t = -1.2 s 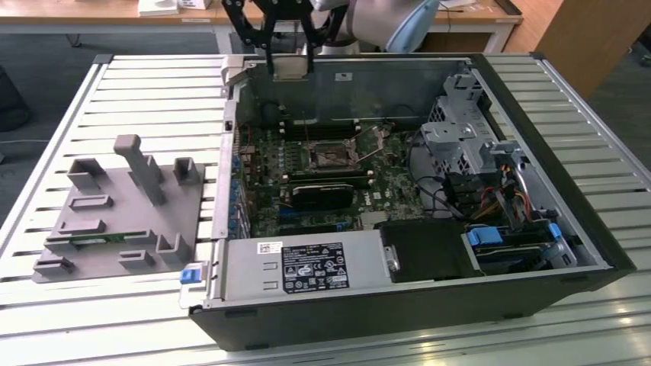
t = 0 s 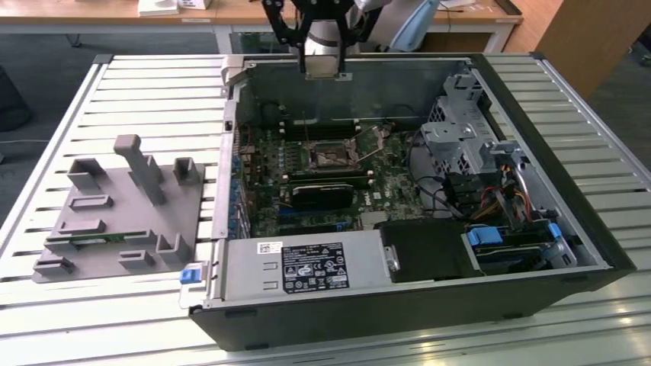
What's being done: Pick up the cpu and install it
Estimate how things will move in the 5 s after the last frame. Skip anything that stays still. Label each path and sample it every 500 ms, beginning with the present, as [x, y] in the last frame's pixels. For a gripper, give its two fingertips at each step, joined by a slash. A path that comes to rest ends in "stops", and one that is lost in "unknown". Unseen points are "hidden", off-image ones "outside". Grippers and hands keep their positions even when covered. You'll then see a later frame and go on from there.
silver square CPU chip: [321, 67] [327, 67] [333, 67] [338, 67] stops
gripper: [335, 87]/[303, 90] [347, 86]/[315, 89] [352, 86]/[320, 88] [353, 86]/[322, 88] [354, 87]/[322, 88] [355, 89]/[323, 88] [355, 90]/[323, 88] stops

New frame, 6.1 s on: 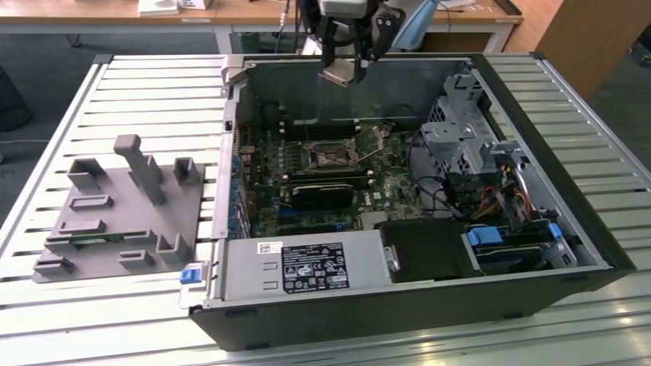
gripper: [355, 98]/[329, 86] [355, 99]/[330, 86] [355, 100]/[331, 86] [354, 101]/[332, 86] [353, 102]/[333, 86] [353, 103]/[334, 87] [352, 104]/[335, 87] [351, 105]/[336, 87] [349, 107]/[337, 88] stops

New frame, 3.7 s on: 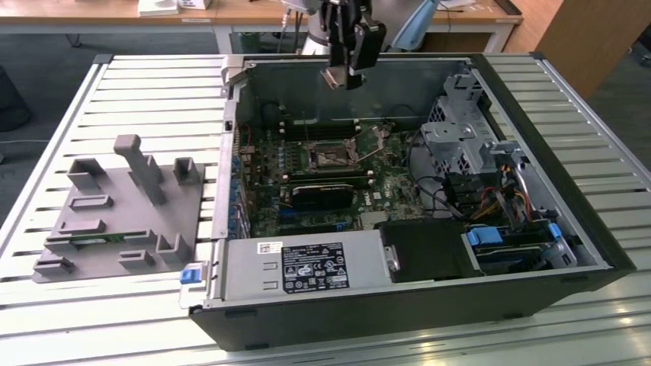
silver square CPU chip: [342, 76] [342, 78] [342, 80] [342, 81] [342, 83] [342, 87] [341, 90] [341, 92] [341, 95] [341, 97] [340, 100]
gripper: [350, 106]/[336, 88] [349, 107]/[338, 88] [348, 108]/[339, 89] [346, 110]/[340, 90] [344, 113]/[339, 93] [343, 118]/[338, 98] [343, 120]/[338, 101] [343, 122]/[338, 102] [343, 124]/[338, 104] [343, 127]/[338, 107] [342, 129]/[338, 110]

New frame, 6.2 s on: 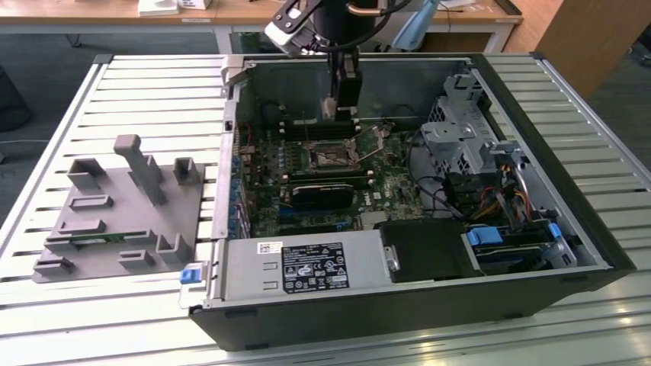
silver square CPU chip: [340, 108] [339, 110] [339, 112] [339, 114] [339, 116] [339, 118] [339, 120] [338, 121] stops
gripper: [342, 137]/[337, 117] [342, 139]/[337, 119] [341, 141]/[337, 121] [341, 143]/[337, 123] [341, 145]/[337, 125] [341, 146]/[337, 126] [341, 147]/[337, 128] [341, 149]/[336, 129] stops

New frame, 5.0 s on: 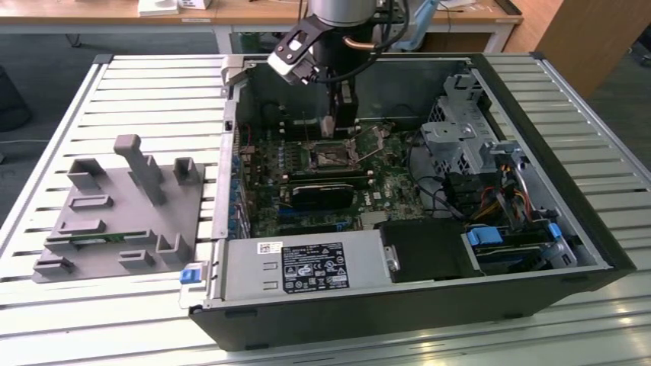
gripper: [340, 154]/[336, 134] [340, 155]/[336, 136] [340, 157]/[336, 138] [340, 159]/[336, 139] stops

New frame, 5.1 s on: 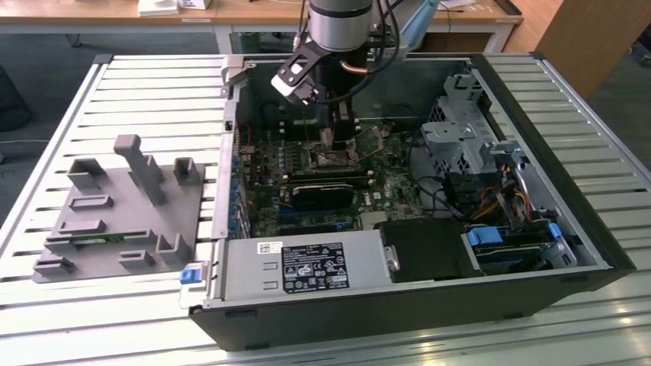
silver square CPU chip: [336, 136] [336, 138] [336, 140] [336, 143] [335, 146] [335, 147] stops
gripper: [339, 163]/[335, 144] [339, 164]/[335, 146] [338, 167]/[335, 148] [338, 166]/[334, 148] [338, 169]/[334, 151] [337, 172]/[333, 154] [336, 174]/[332, 156] stops

